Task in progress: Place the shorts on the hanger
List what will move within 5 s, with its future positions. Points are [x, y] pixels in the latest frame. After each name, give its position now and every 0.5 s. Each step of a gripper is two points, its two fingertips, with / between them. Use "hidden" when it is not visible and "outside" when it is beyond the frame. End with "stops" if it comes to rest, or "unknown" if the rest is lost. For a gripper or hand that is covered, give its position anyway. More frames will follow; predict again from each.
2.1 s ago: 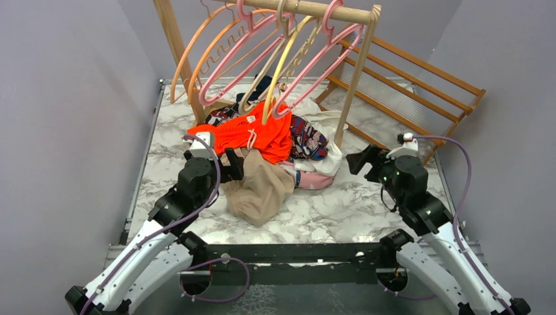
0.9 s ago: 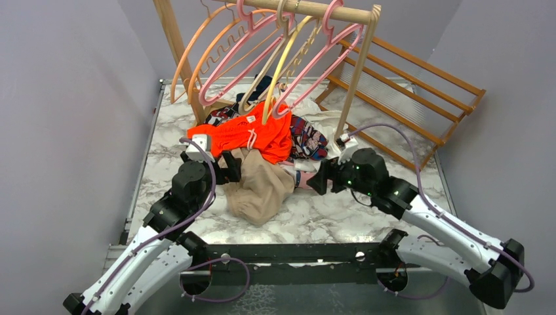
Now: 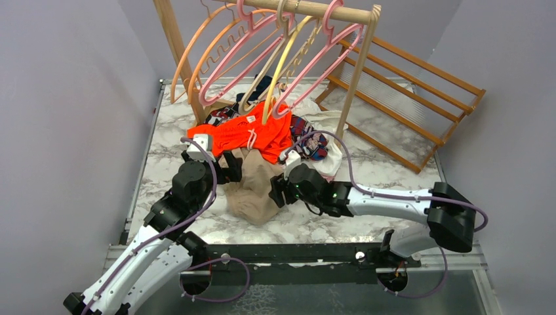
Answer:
beige shorts: [258, 184] [256, 184] [263, 183] [300, 202] [315, 215] [316, 216] [316, 216] [316, 216] [312, 215] [302, 212] [295, 210]
orange shorts: [252, 132] [252, 132] [251, 135] [253, 169] [261, 185] [262, 186] [262, 186] [262, 184] [254, 176] [226, 165] [206, 167]
robot's left gripper: [214, 157]/[241, 158] [214, 157]/[241, 158] [211, 157]/[238, 158] [209, 157]/[236, 158] [215, 159]/[241, 160] [232, 174]/[254, 171] [251, 198]/[270, 196] [264, 199]/[264, 199] [223, 164]/[223, 164] [176, 123]/[176, 123] [177, 143]/[177, 143]
robot's right gripper: [271, 193]/[284, 184] [272, 184]/[274, 182] [282, 174]/[282, 174] [305, 172]/[305, 171] [306, 180]/[306, 180] [316, 183]/[316, 183] [316, 186]/[316, 186] [316, 186]/[316, 186] [320, 181]/[320, 181] stops

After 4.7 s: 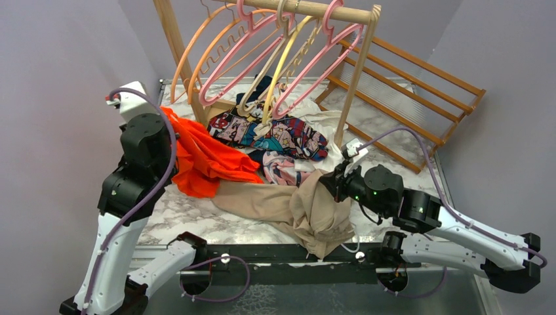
beige shorts: [295, 210] [295, 210] [294, 210] [294, 210] [294, 210] [294, 209] [301, 209] [304, 209] [304, 208] [295, 196] [271, 188]
orange shorts: [201, 160] [211, 173] [215, 166] [205, 173] [198, 174] [196, 171] [199, 173] [201, 174] [201, 174] [198, 173] [194, 171]
robot's left gripper: [156, 117]/[156, 117] [168, 129]/[168, 129] [149, 117]/[149, 117] [184, 155]/[213, 151] [231, 172]/[255, 175] [252, 179]/[277, 189] [260, 183]/[280, 194] [290, 202]/[306, 220] [296, 203]/[304, 211] [288, 173]/[288, 173] [271, 178]/[271, 178]
robot's right gripper: [320, 176]/[320, 176] [318, 178]/[318, 178] [318, 176]/[318, 176] [316, 186]/[316, 186] [304, 188]/[304, 188] [299, 182]/[299, 182] [319, 166]/[319, 166] [332, 170]/[332, 170] [324, 173]/[324, 173] [318, 162]/[318, 162] [304, 167]/[308, 166]

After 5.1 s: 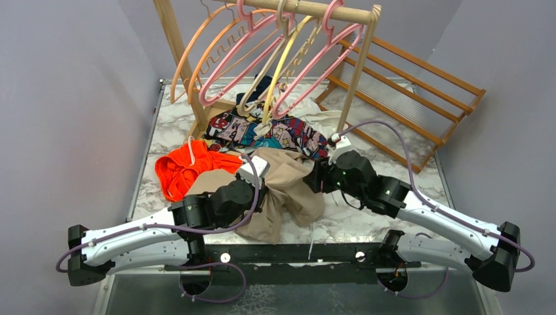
beige shorts: [265, 192] [261, 193] [260, 191] [260, 191] [265, 189] [273, 183] [278, 180] [276, 180] [276, 181] [276, 168] [276, 182]
robot's left gripper: [268, 186]/[268, 186] [255, 175]/[255, 175] [246, 167]/[246, 167] [250, 168]/[253, 169] [249, 175]/[270, 184] [271, 207]/[292, 223] [253, 199]/[276, 212] [260, 210]/[279, 221] [272, 197]/[289, 205] [264, 157]/[264, 157] [248, 160]/[248, 160]
robot's right gripper: [304, 178]/[316, 174] [308, 202]/[325, 194] [304, 219]/[318, 214] [299, 220]/[305, 218] [300, 180]/[300, 180] [313, 166]/[313, 166] [320, 167]/[320, 167] [322, 167]/[322, 167] [320, 173]/[320, 173] [316, 170]/[316, 170] [317, 178]/[317, 178]

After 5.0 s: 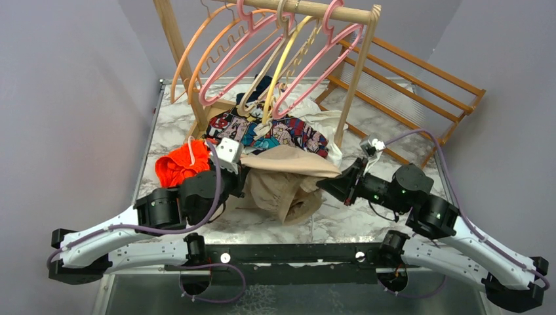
beige shorts: [276, 182] [268, 191] [258, 185] [255, 185] [253, 185] [253, 185] [258, 186] [264, 188] stops
robot's left gripper: [248, 164]/[248, 164] [249, 173]/[249, 173] [242, 161]/[242, 161] [247, 156]/[247, 156] [250, 151]/[250, 151] [252, 152]/[252, 152] [254, 158]/[254, 158] [246, 168]/[265, 174] [262, 186]/[282, 199] [265, 189]/[287, 205] [276, 200]/[296, 218]
robot's right gripper: [318, 181]/[318, 181] [312, 191]/[312, 191] [306, 182]/[310, 181] [310, 192]/[324, 182] [298, 208]/[310, 193] [284, 209]/[300, 192] [301, 181]/[301, 181] [320, 164]/[320, 164] [316, 168]/[316, 168] stops

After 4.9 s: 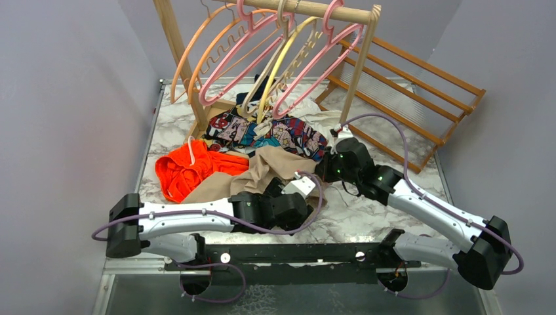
robot's left gripper: [276, 200]/[297, 218] [275, 201]/[292, 217] [274, 196]/[275, 196] [247, 173]/[247, 173] [245, 164]/[245, 164] [248, 155]/[248, 155] [247, 155]/[247, 155] [247, 156]/[247, 156] [247, 161]/[247, 161] [253, 175]/[258, 178] [253, 188]/[275, 199]
robot's right gripper: [316, 169]/[316, 169] [316, 170]/[316, 170] [317, 171]/[317, 171] [317, 179]/[320, 178] [312, 190]/[323, 179] [291, 211]/[300, 195] [280, 202]/[294, 187] [283, 195]/[297, 182] [306, 179]/[306, 179] [317, 166]/[317, 165] [320, 178]/[320, 177]

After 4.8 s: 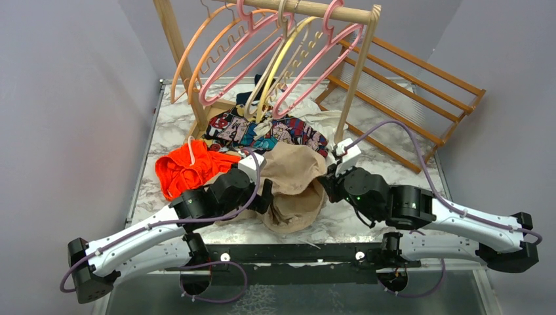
beige shorts: [276, 188] [271, 190] [268, 191] [268, 190] [269, 188] [270, 188] [271, 191] [273, 191] [273, 191] [269, 180] [264, 166]
robot's left gripper: [252, 185]/[272, 196] [260, 197]/[280, 209] [268, 230]/[287, 243] [270, 224]/[279, 227] [263, 177]/[263, 177] [252, 178]/[252, 178] [252, 177]/[252, 177] [253, 178]/[253, 178] [254, 177]/[254, 177] [256, 171]/[256, 171] [227, 146]/[227, 146]
robot's right gripper: [320, 176]/[320, 176] [319, 178]/[319, 178] [319, 179]/[320, 179] [320, 181]/[320, 181] [312, 189]/[312, 189] [305, 199]/[308, 197] [299, 218]/[311, 206] [294, 224]/[306, 210] [300, 219]/[310, 209] [304, 184]/[304, 184] [318, 143]/[318, 143]

